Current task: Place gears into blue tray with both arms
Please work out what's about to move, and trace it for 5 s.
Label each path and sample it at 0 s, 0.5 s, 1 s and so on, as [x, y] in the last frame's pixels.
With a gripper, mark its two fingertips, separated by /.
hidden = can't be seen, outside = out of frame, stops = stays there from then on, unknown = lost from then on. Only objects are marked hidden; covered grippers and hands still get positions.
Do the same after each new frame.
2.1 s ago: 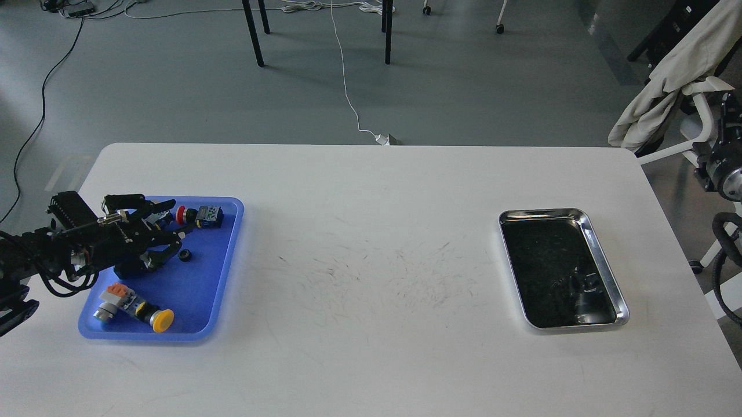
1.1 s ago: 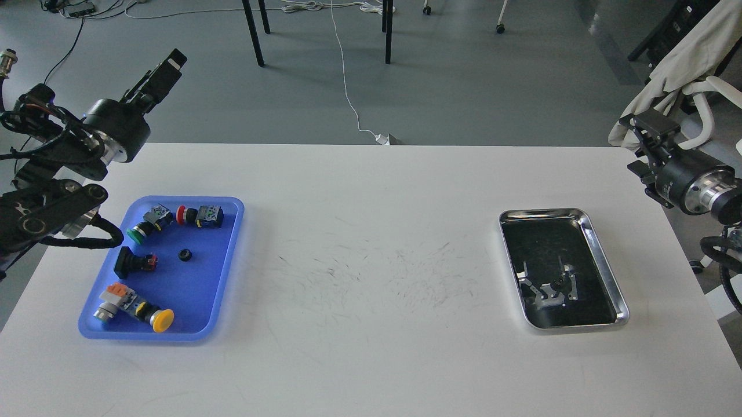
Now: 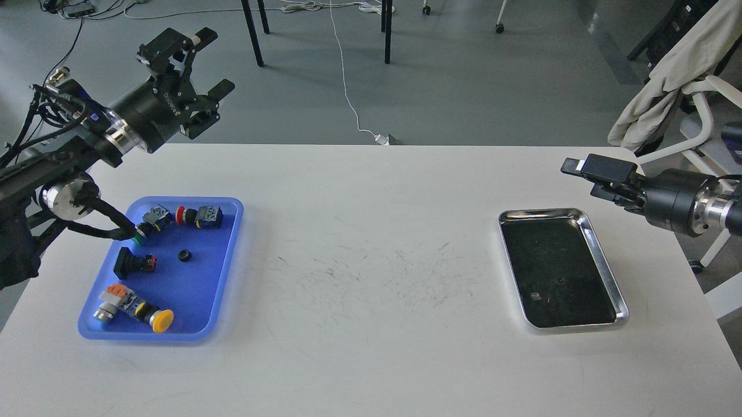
robot's left gripper: [207, 34]/[227, 82] [201, 38]/[222, 87] [238, 70]/[249, 116] [226, 69]/[237, 115] [213, 62]/[226, 108] [206, 63]/[220, 109] [204, 69]/[218, 115] [198, 69]/[212, 115] [196, 70]/[210, 116] stops
robot's right gripper: [565, 163]/[591, 186] [550, 183]/[581, 190] [552, 221]/[587, 212] [561, 265]/[590, 240] [574, 278]/[601, 249] [561, 291]/[585, 264] [556, 287]/[582, 259] [556, 291]/[574, 270] [544, 294]/[559, 275] [552, 294]/[565, 277] [560, 291]/[566, 283]

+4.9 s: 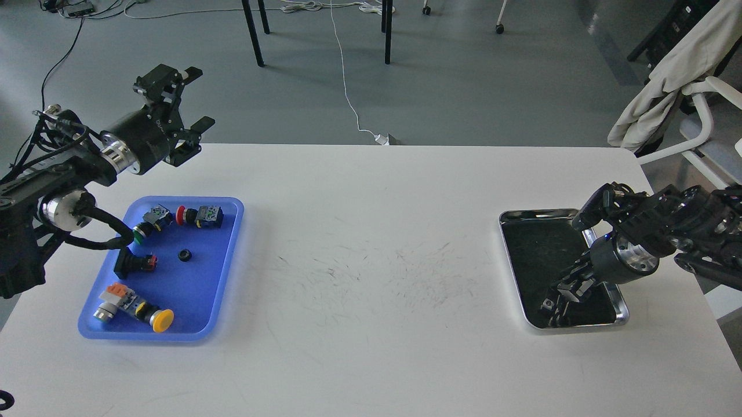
small black gear: [556, 290] [559, 286] [500, 209] [415, 184] [332, 210] [327, 236] [353, 250] [347, 250] [351, 265] [354, 276] [357, 273]
robot's left gripper: [193, 73]/[207, 118] [191, 73]/[205, 118] [166, 65]/[181, 112] [114, 49]/[133, 99] [100, 44]/[120, 95] [78, 37]/[100, 89] [64, 30]/[88, 84] [39, 18]/[66, 74] [31, 12]/[60, 69] [18, 3]/[50, 62] [14, 1]/[46, 60]
robot's right gripper: [559, 291]/[565, 282] [563, 287]/[564, 287] [507, 211]/[507, 211] [420, 187]/[421, 186] [331, 214]/[331, 213] [327, 244]/[327, 243] [356, 254]/[356, 253] [347, 250]/[347, 249] [353, 269]/[353, 268] [358, 288]/[358, 287] [346, 286]/[358, 257]

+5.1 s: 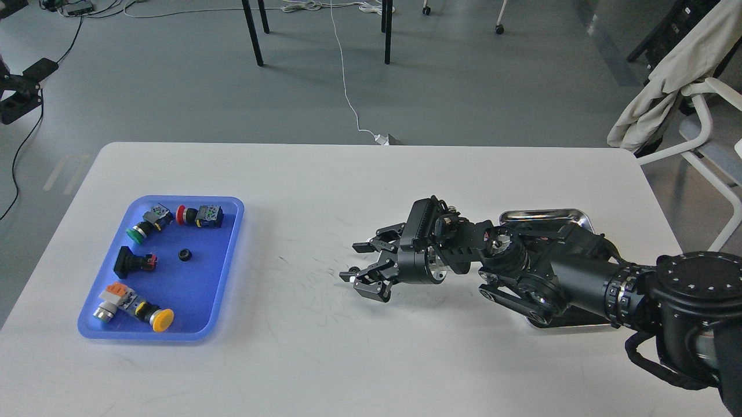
robot's left gripper: [14, 1]/[46, 61] [23, 17]/[52, 75] [54, 29]/[77, 82] [141, 74]/[141, 115] [162, 96]/[157, 133] [219, 137]/[204, 161] [272, 222]/[246, 203] [325, 271]/[303, 235] [368, 257]/[345, 225] [369, 276]/[353, 234] [393, 272]/[376, 232]
robot's right gripper: [344, 282]/[357, 253] [330, 168]/[360, 150] [372, 42]/[402, 54] outside/[584, 26] [628, 33]/[628, 73] [635, 56]/[628, 98] [637, 55]/[622, 100] [643, 73]/[618, 119] [653, 78]/[627, 124] [656, 77]/[629, 123] [672, 75]/[644, 121]

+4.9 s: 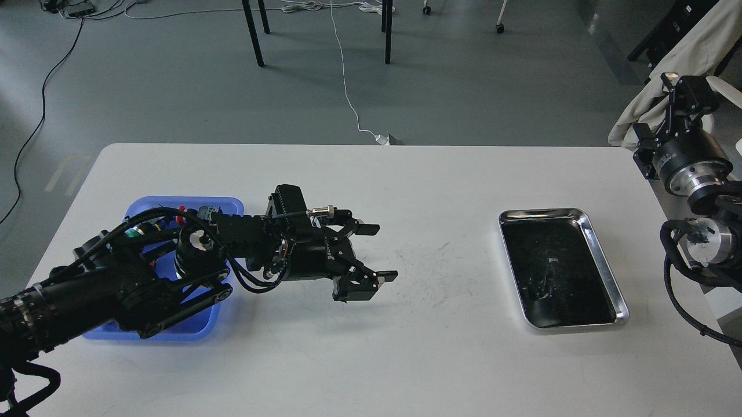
small black gear: hidden [359, 273] [359, 273] [359, 273] [359, 273] [360, 273] [360, 273] [348, 272] [294, 234] [208, 240] [184, 262]
robot's left gripper: [395, 276]/[378, 234] [382, 279]/[368, 245] [371, 285]/[361, 256] [368, 278]/[360, 257] [367, 283]/[360, 264] [369, 282]/[364, 267] [368, 279]/[365, 271] [356, 277]/[354, 273] [311, 236]/[310, 232] [205, 234]/[203, 230] [190, 270]/[188, 266]
robot's right gripper: [666, 74]/[638, 119] [677, 75]/[648, 121] [679, 76]/[650, 122] [677, 79]/[648, 124] [675, 83]/[648, 128] [675, 85]/[648, 130] [674, 87]/[648, 132] [673, 88]/[646, 133] [669, 89]/[643, 134] stops

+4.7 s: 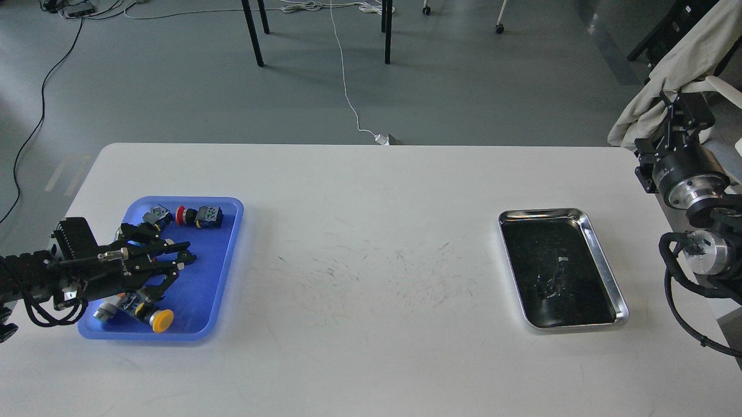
small black gear: [184, 254] [183, 269] [182, 281] [181, 286] stops
robot's left gripper: [192, 256]/[190, 252] [189, 280]/[187, 276] [192, 287]/[185, 273] [189, 281]/[179, 263] [181, 176]/[156, 151] [178, 77]/[142, 71] [134, 14]/[116, 44] [115, 1]/[128, 50] [143, 22]/[172, 75] [144, 31]/[178, 84] [160, 78]/[191, 125]
robot's right gripper: [666, 91]/[640, 135] [665, 92]/[640, 136] [661, 93]/[637, 137] [661, 93]/[637, 137] [642, 103]/[619, 145] [666, 108]/[642, 151] [724, 94]/[696, 140] [698, 80]/[665, 129] [667, 79]/[633, 127] [679, 68]/[626, 112] [656, 82]/[606, 121]

